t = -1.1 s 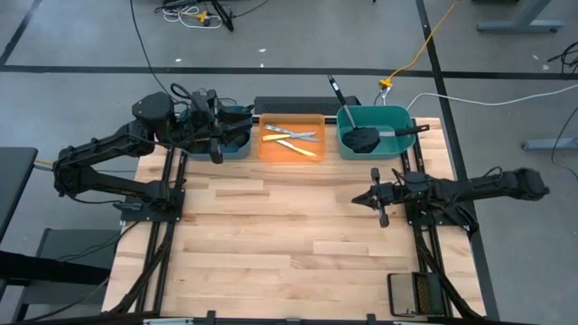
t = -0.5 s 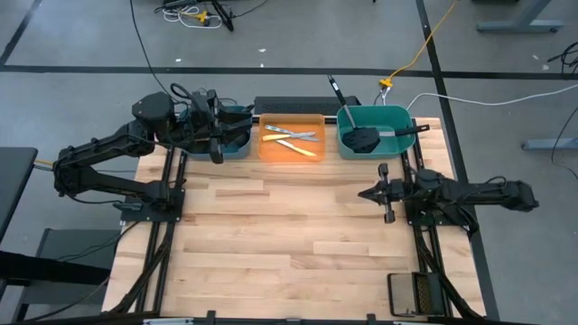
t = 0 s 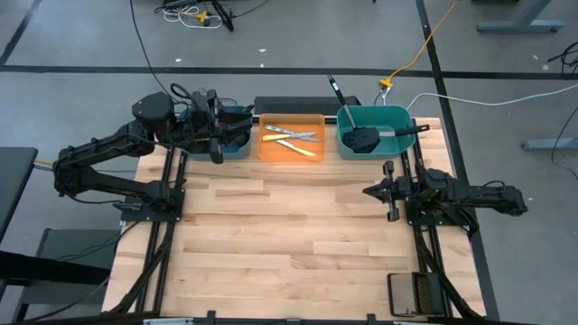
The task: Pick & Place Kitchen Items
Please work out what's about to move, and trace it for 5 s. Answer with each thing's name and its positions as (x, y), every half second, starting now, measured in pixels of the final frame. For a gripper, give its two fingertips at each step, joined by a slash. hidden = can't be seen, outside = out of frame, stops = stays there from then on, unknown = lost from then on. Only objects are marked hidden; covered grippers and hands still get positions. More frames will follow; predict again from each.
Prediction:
robot's left gripper: (252, 116)/(253, 124) (252, 116)/(253, 124) (252, 116)/(253, 124) (252, 116)/(253, 124) (261, 127)/(262, 135) (264, 156)/(264, 165) (243, 170)/(242, 179) (224, 178)/(222, 187) (220, 181)/(218, 189) (226, 187)/(224, 195) (228, 192)/(226, 200)

